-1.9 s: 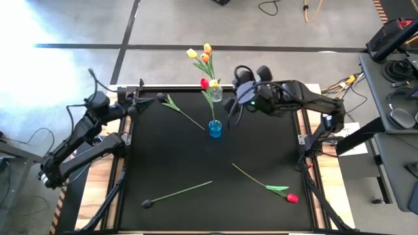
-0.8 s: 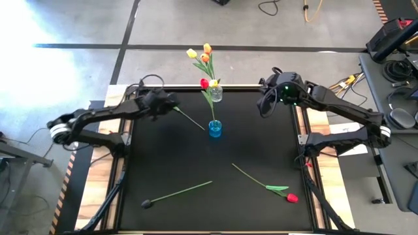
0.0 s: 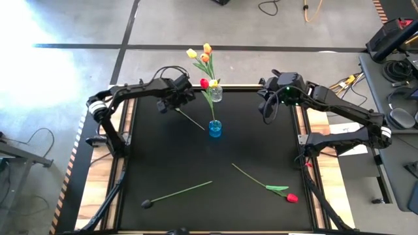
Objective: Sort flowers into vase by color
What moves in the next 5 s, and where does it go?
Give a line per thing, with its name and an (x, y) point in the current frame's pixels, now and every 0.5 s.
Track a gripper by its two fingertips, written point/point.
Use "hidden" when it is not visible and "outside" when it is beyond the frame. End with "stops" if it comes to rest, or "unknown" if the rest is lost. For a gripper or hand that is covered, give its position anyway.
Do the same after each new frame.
black tulip with leaves: (178, 110) (178, 110) (178, 109) (178, 108) (176, 105) (178, 87) (192, 90) (206, 99) (212, 104) (213, 107) (214, 110)
robot's left gripper: (180, 106)/(183, 105) (175, 111)/(178, 109) (174, 109)/(176, 106) (174, 108)/(175, 106) (173, 101)/(174, 101) (175, 81)/(175, 81) (194, 88)/(194, 88) (212, 96)/(212, 96) (217, 100)/(217, 100) (217, 105)/(217, 105) (215, 105)/(218, 108)

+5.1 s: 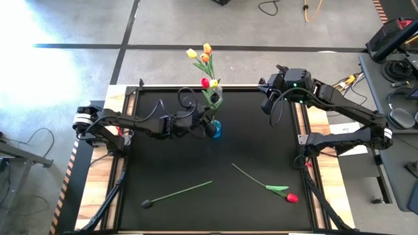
robot's left gripper: (214, 106)/(217, 109) (212, 106)/(215, 110) (203, 103)/(206, 107) (173, 106)/(173, 106) (155, 107)/(155, 107) (149, 107)/(149, 107) (144, 107)/(144, 107) (143, 108)/(143, 108) (143, 108)/(143, 108) (146, 109)/(146, 109) (146, 110)/(146, 110)
robot's right gripper: (257, 87)/(257, 87) (257, 87)/(257, 87) (257, 87)/(257, 87) (255, 98)/(255, 98) (239, 138)/(239, 138) (255, 169)/(255, 169) (267, 184)/(270, 181) (274, 195)/(277, 191) (275, 198)/(276, 198) (262, 192)/(262, 192) (256, 187)/(257, 183)

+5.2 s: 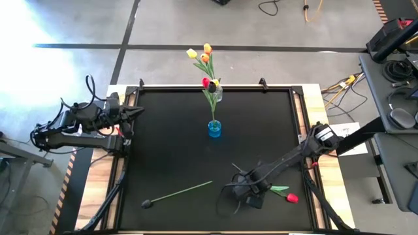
robot's left gripper: (145, 110)/(145, 110) (145, 110)/(145, 110) (145, 110)/(145, 110) (146, 110)/(146, 110) (154, 120)/(154, 120) (180, 137)/(180, 137) (223, 157)/(223, 157) (252, 179)/(252, 179) (256, 187)/(256, 187) (254, 185)/(254, 188) (251, 184)/(250, 187)
robot's right gripper: (259, 191)/(261, 184) (267, 191)/(268, 187) (271, 192)/(273, 188) (263, 194)/(263, 194) (251, 183)/(251, 183) (261, 178)/(261, 178) (272, 155)/(272, 155) (277, 141)/(277, 141) (280, 137)/(280, 137) stops

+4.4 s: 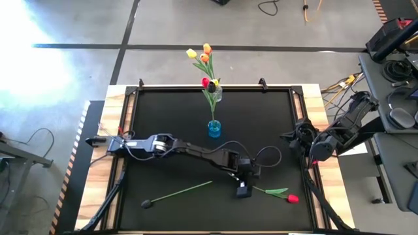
red tulip with leaves: (267, 191) (266, 188) (263, 183) (254, 175) (252, 161) (245, 149) (231, 120) (212, 101) stops
robot's left gripper: (255, 185)/(255, 186) (251, 184)/(251, 188) (248, 184)/(248, 184) (240, 174)/(240, 174) (238, 160)/(238, 160) (228, 155)/(228, 155) (217, 134)/(217, 134) (201, 122)/(201, 122) (199, 124)/(199, 124) stops
robot's right gripper: (279, 137)/(279, 137) (279, 137)/(279, 137) (279, 138)/(279, 138) (280, 133)/(280, 133) (285, 121)/(285, 121) (288, 118)/(288, 118) (281, 120)/(282, 120) (247, 133)/(248, 129) (210, 124)/(211, 117) (200, 113)/(203, 107) (203, 109)/(203, 109)

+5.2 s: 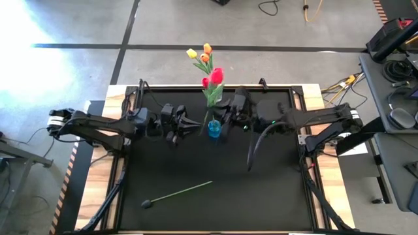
red tulip with leaves: (211, 99) (217, 86) (217, 97) (216, 101) (214, 106) (211, 110) (210, 110) (206, 106) stops
robot's left gripper: (202, 126)/(202, 127) (180, 114)/(180, 117) (162, 107)/(162, 111) (159, 105)/(160, 108) (159, 107)/(160, 110) (160, 107)/(160, 110) (159, 107)/(160, 110) (160, 107)/(160, 110) (160, 108)/(160, 111) (160, 114)/(160, 116) (146, 118)/(146, 118)
robot's right gripper: (205, 106)/(206, 105) (214, 89)/(214, 89) (215, 97)/(215, 97) (214, 104)/(214, 104) (211, 107)/(211, 107) (209, 111)/(209, 111) (209, 111)/(210, 111) (208, 110)/(211, 107) (207, 113)/(211, 108) (209, 158)/(209, 153) (188, 187)/(188, 182)

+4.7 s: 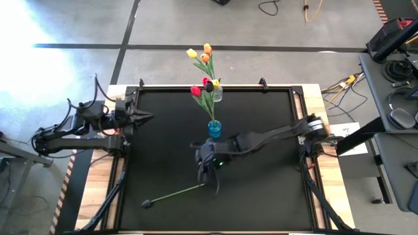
black tulip with bare stem: (175, 194) (175, 194) (175, 194) (175, 194) (175, 194) (175, 192) (174, 183) (170, 149) (168, 113) (166, 119) (170, 110)
robot's left gripper: (155, 116)/(155, 116) (142, 119)/(142, 119) (143, 123)/(143, 123) (143, 123)/(143, 123) (143, 123)/(143, 123) (143, 123)/(143, 123) (142, 123)/(142, 123) (126, 110)/(126, 110) (126, 109)/(126, 109) (116, 106)/(116, 106) (116, 106)/(116, 106)
robot's right gripper: (201, 170)/(201, 165) (183, 195)/(183, 190) (182, 197)/(182, 193) (183, 188)/(183, 184) (183, 191)/(183, 187) (187, 190)/(187, 188) (188, 183)/(188, 183) (188, 155)/(188, 155) (188, 121)/(188, 121) (181, 126)/(181, 126) (184, 119)/(184, 119)

